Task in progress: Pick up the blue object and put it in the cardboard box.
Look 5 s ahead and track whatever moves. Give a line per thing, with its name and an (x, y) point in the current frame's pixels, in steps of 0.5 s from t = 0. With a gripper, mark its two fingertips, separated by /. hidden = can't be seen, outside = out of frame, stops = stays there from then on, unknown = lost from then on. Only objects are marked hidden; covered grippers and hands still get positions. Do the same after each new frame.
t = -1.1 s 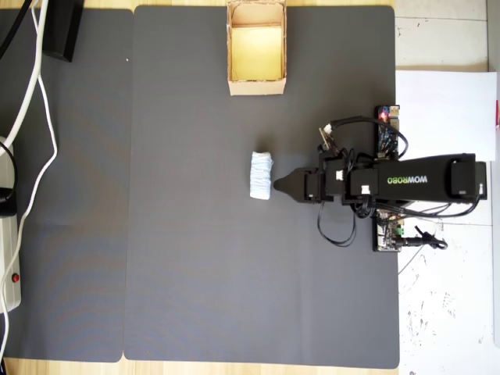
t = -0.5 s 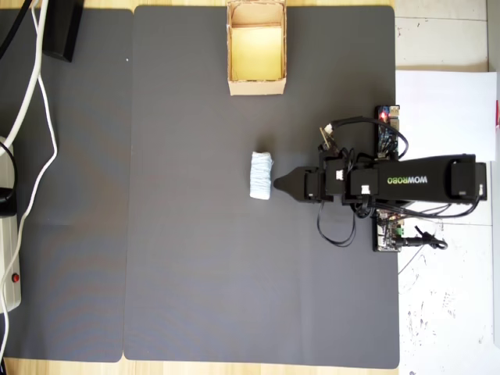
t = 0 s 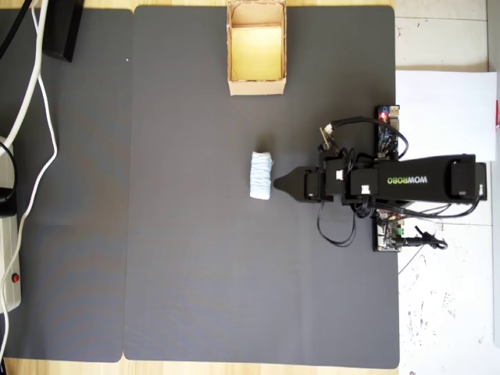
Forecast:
light blue yarn roll: (261, 176) (261, 176) (261, 176) (261, 176) (261, 176) (261, 176) (261, 176) (262, 176) (259, 174) (248, 163) (252, 142)
black robot gripper: (274, 184)/(277, 184) (274, 184)/(277, 184) (274, 184)/(277, 184) (272, 177)/(275, 178) (267, 175)/(281, 178) (262, 173)/(286, 177) (258, 171)/(289, 176) (254, 171)/(279, 175) (248, 169)/(267, 173) (236, 159)/(252, 164) (242, 136)/(254, 144)

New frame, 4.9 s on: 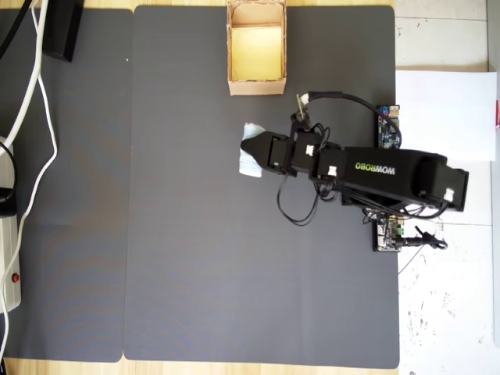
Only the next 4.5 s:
light blue yarn roll: (252, 150) (254, 111) (256, 72) (259, 41) (252, 37) stops
black robot gripper: (241, 145)/(253, 152) (245, 101)/(256, 114) (250, 58)/(259, 76) (255, 24)/(263, 48) (255, 25)/(274, 69) (248, 32)/(257, 63) (241, 112)/(251, 130) (256, 177)/(263, 179) (273, 182)/(276, 184) (273, 182)/(276, 184)

